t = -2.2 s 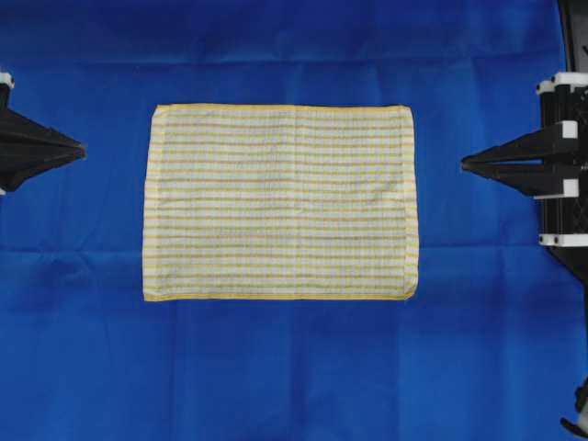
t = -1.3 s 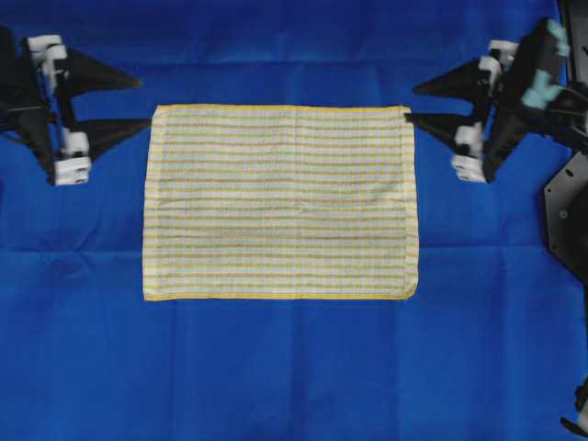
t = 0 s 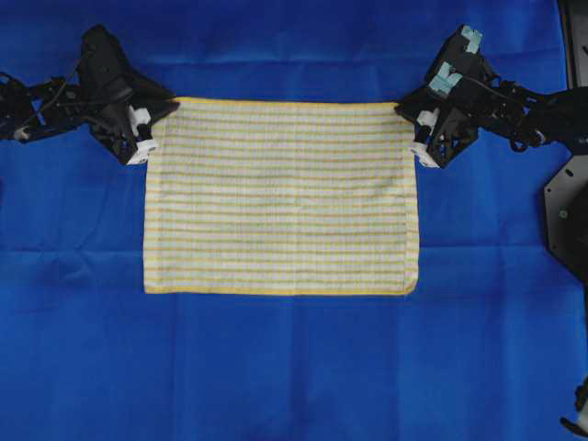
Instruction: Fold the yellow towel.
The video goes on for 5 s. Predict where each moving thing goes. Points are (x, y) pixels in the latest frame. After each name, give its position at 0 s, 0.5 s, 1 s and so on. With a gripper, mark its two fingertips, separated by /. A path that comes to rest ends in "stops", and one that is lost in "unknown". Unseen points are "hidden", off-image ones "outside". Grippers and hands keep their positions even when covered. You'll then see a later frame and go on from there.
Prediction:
yellow checked towel: (281, 197) (281, 201) (281, 205) (281, 211) (280, 221) (280, 231) stops
robot's left gripper: (177, 98)/(181, 106) (177, 100)/(179, 104) (175, 93)/(177, 98) (173, 153)/(174, 158) (162, 233)/(162, 239) (162, 244)/(162, 250) (165, 241)/(163, 257) (166, 214)/(163, 263) (175, 169)/(178, 218) (172, 170)/(177, 214) (177, 192)/(178, 197)
robot's right gripper: (401, 110)/(407, 101) (401, 104)/(407, 97) (408, 100)/(413, 92) (411, 157)/(414, 149) (413, 229)/(414, 220) (407, 257)/(408, 248) (408, 274)/(410, 250) (406, 272)/(411, 225) (401, 217)/(415, 174) (399, 217)/(416, 177) (406, 203)/(409, 197)

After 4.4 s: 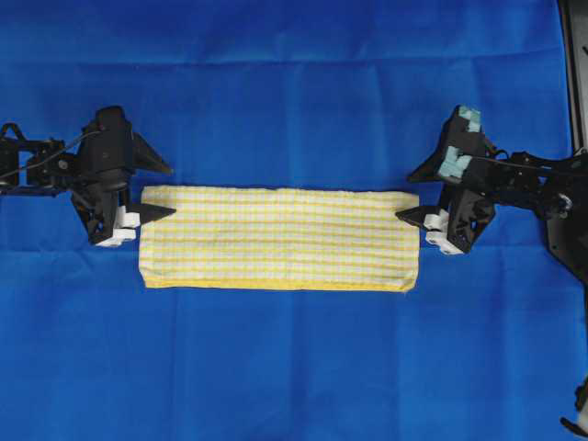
yellow checked towel: (279, 239) (280, 236) (281, 234) (285, 215) (288, 201) (304, 194) (327, 188) (334, 187) (340, 186) (359, 186) (322, 192)
robot's left gripper: (175, 170)/(180, 215) (176, 187)/(178, 199) (177, 194)/(178, 199) (177, 191)/(178, 197) (178, 209)/(177, 216) (219, 290)/(217, 297) (313, 331)/(312, 338) (354, 339)/(352, 346) (368, 335)/(366, 343) (382, 331)/(381, 338) (317, 313)/(316, 320)
robot's right gripper: (400, 216)/(417, 176) (406, 203)/(409, 196) (403, 198)/(405, 192) (414, 193)/(416, 186) (414, 174)/(416, 167) (399, 89)/(403, 83) (357, 43)/(362, 37) (334, 35)/(339, 29) (337, 34)/(341, 28) (353, 39)/(358, 33) (299, 41)/(303, 35)

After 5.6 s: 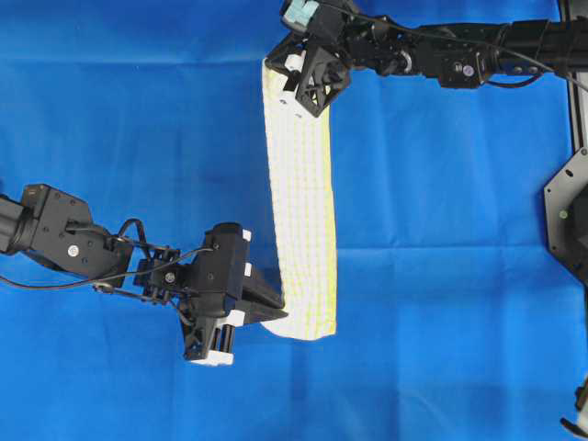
yellow checked towel: (301, 199) (288, 193) (282, 189) (282, 188) (282, 188) (282, 188) (282, 188) (283, 185) (283, 182) (284, 183) (284, 193)
robot's left gripper: (290, 321)/(289, 328) (256, 333)/(250, 359) (196, 327)/(188, 354) (179, 286)/(172, 314) (186, 252)/(182, 279) (218, 108)/(226, 146) (244, 54)/(261, 90) (248, 47)/(260, 69) (255, 59)/(258, 65) (255, 48)/(258, 54) (255, 78)/(258, 85)
robot's right gripper: (272, 50)/(276, 44) (266, 57)/(292, 22) (316, 86)/(339, 49) (374, 139)/(391, 97) (374, 138)/(391, 96) (339, 84)/(364, 47) (322, 72)/(351, 39) (320, 70)/(343, 49) (324, 66)/(331, 59) (327, 55)/(334, 49) (327, 77)/(334, 70)

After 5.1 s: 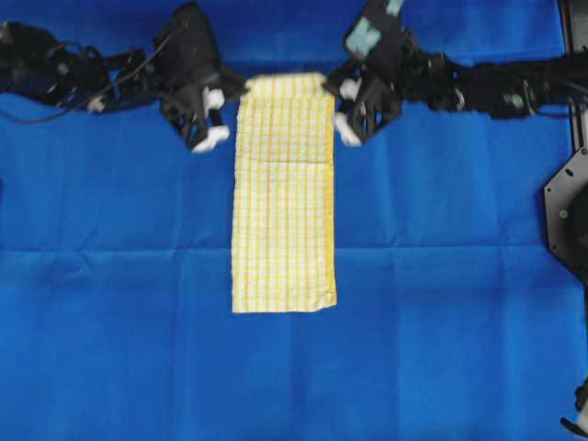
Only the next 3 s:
yellow checked towel: (284, 194) (284, 223) (283, 237) (283, 244) stops
robot's left gripper: (254, 87)/(256, 94) (244, 197)/(245, 204) (242, 277)/(241, 284) (242, 286)/(242, 294) (246, 278)/(244, 297) (191, 260)/(187, 282) (116, 235)/(109, 258)
robot's right gripper: (327, 86)/(333, 78) (332, 180)/(337, 171) (332, 253)/(335, 243) (327, 271)/(330, 261) (324, 301)/(335, 252) (378, 271)/(381, 220) (452, 246)/(446, 191)

